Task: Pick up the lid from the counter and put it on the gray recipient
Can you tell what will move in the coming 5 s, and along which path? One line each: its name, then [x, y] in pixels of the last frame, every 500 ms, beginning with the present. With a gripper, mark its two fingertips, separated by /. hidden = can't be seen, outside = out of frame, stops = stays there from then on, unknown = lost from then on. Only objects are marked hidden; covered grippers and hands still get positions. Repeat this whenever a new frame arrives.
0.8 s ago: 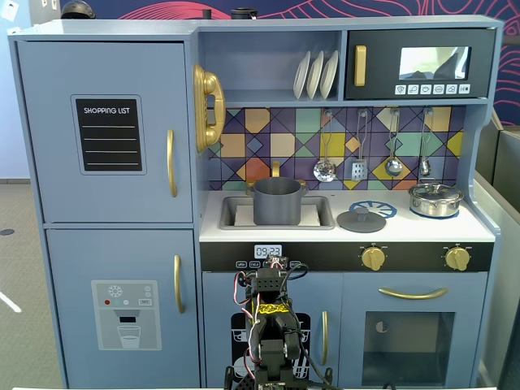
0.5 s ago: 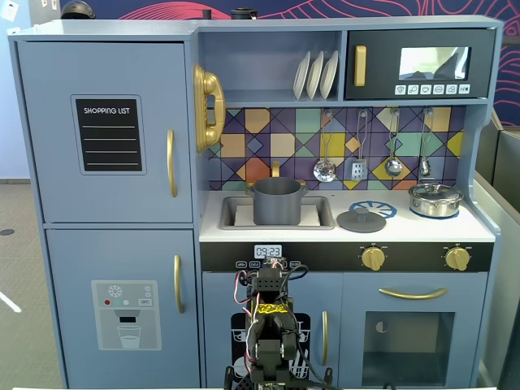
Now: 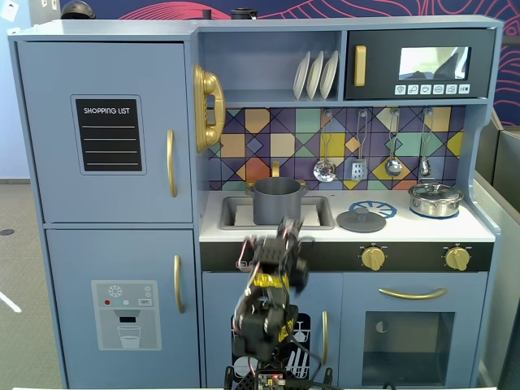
gray pot lid: [362, 220] [362, 220] [362, 220] [362, 219] [363, 218] [364, 217] [309, 185] [284, 176] [279, 181] stops
black robot gripper: [289, 260]/[297, 261] [315, 243]/[327, 242] [341, 225]/[357, 224] [353, 217]/[369, 214] [357, 214]/[369, 211] [360, 210]/[370, 208] [305, 178]/[315, 177] [279, 169]/[288, 169] [274, 174]/[284, 174] [273, 177]/[284, 177] [270, 178]/[289, 178]

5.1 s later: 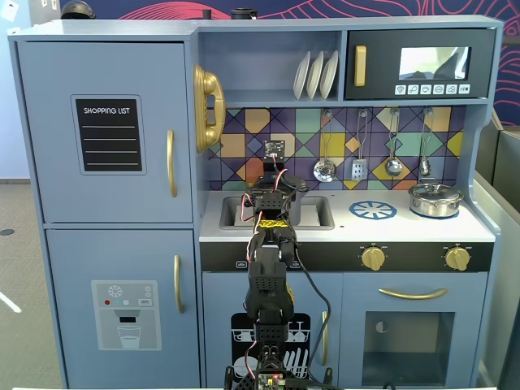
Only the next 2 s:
black robot gripper: [270, 178]/[290, 178] [268, 175]/[289, 175] [270, 221]/[284, 221] [269, 278]/[277, 278] [270, 280]/[278, 280]

